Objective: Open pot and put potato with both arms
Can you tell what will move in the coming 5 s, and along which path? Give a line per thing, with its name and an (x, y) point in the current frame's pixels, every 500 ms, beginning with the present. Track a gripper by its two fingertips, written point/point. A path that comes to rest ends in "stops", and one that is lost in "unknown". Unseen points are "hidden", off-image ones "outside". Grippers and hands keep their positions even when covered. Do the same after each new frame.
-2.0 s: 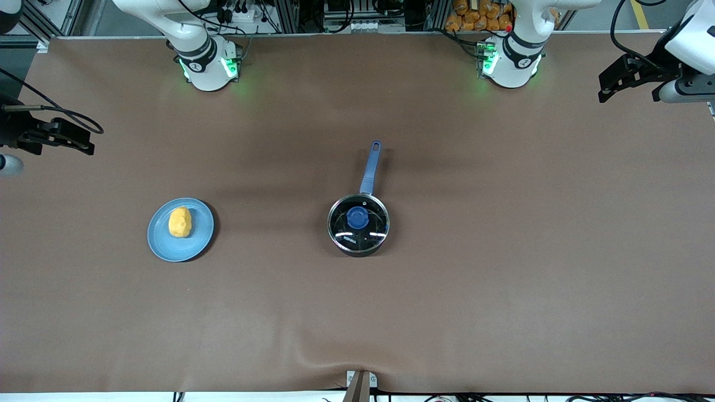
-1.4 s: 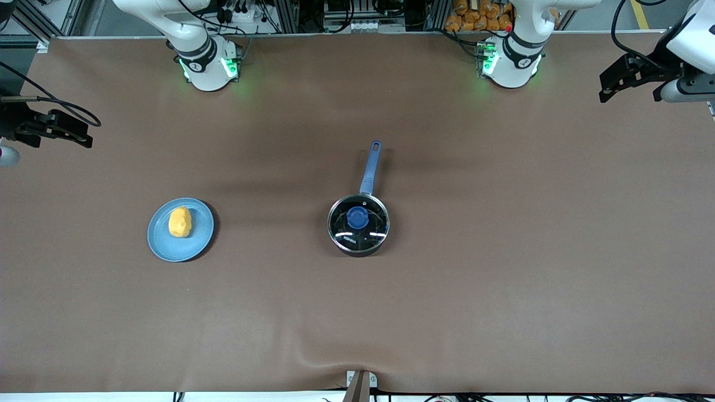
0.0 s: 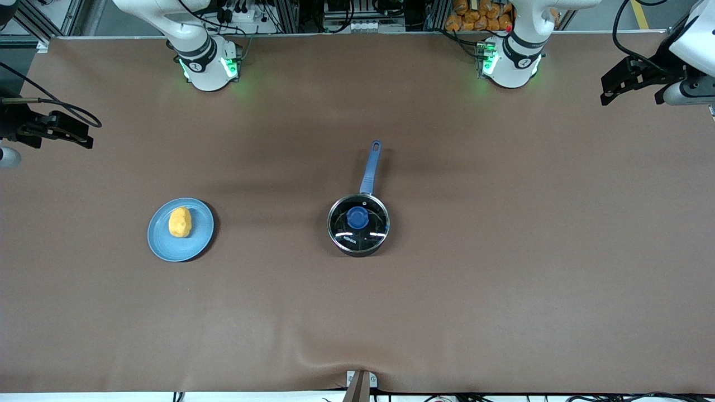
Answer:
robot's left gripper: (604, 102)/(653, 100) (602, 102)/(652, 101) (580, 110)/(629, 111) (522, 150)/(569, 151) (439, 185)/(480, 183) (391, 216)/(428, 213) (365, 221)/(399, 218) (349, 219)/(382, 219) (345, 217)/(378, 216) (342, 216)/(374, 213) (341, 220)/(371, 215)
robot's right gripper: (43, 144)/(90, 144) (43, 144)/(90, 144) (43, 144)/(90, 144) (46, 147)/(92, 147) (74, 164)/(115, 165) (109, 180)/(144, 181) (136, 193)/(168, 193) (148, 207)/(177, 206) (157, 213)/(185, 213) (167, 217)/(196, 215) (170, 219)/(198, 217)

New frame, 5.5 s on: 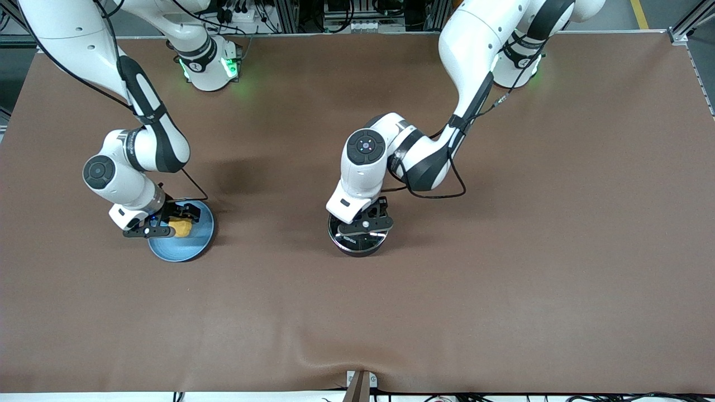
yellow potato: (180, 223) (181, 225) (177, 227) (146, 212) (152, 204) (224, 209) (297, 213) (347, 218) (353, 223) (359, 228) (360, 228)
glass lid with blue knob: (359, 223) (359, 226) (376, 232) (429, 234) (473, 235) (503, 236) (532, 237) (549, 237) (541, 234) (533, 231) (527, 230)
robot's left gripper: (345, 220)/(367, 217) (345, 222)/(365, 219) (364, 228)/(386, 224) (418, 231)/(442, 224) (481, 231)/(505, 228) (539, 228)/(564, 228) (549, 233)/(571, 233) (542, 236)/(562, 236) (533, 231)/(552, 231) (529, 229)/(547, 228) (524, 227)/(542, 226)
robot's right gripper: (168, 221)/(195, 219) (170, 221)/(192, 220) (170, 225)/(186, 224) (143, 216)/(161, 214) (109, 189)/(130, 186) (163, 175)/(186, 174) (282, 195)/(304, 193) (342, 218)/(360, 215) (348, 226)/(366, 223) stops

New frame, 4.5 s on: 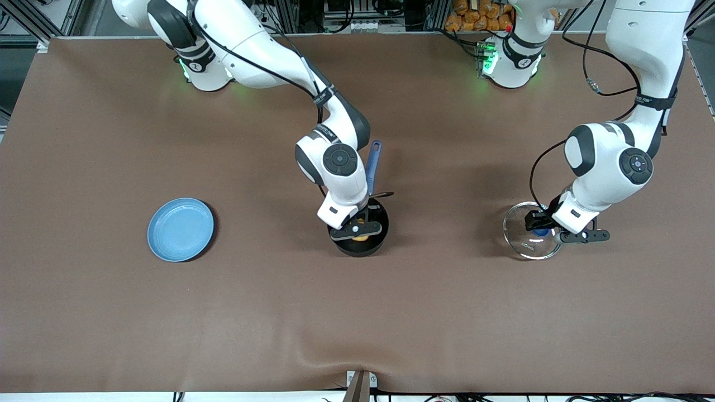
robot's left gripper: (529, 229)/(547, 227) (525, 227)/(542, 226) (516, 227)/(533, 225) (525, 237)/(554, 234) (586, 198)/(625, 196) (611, 164)/(656, 162) (617, 136)/(663, 133) (604, 129)/(649, 126) stops
robot's right gripper: (350, 227)/(367, 224) (351, 227)/(367, 224) (349, 227)/(369, 224) (343, 221)/(364, 219) (288, 191)/(322, 190) (155, 146)/(202, 148) (39, 136)/(85, 137) (40, 137)/(87, 139) (45, 135)/(95, 135) stops

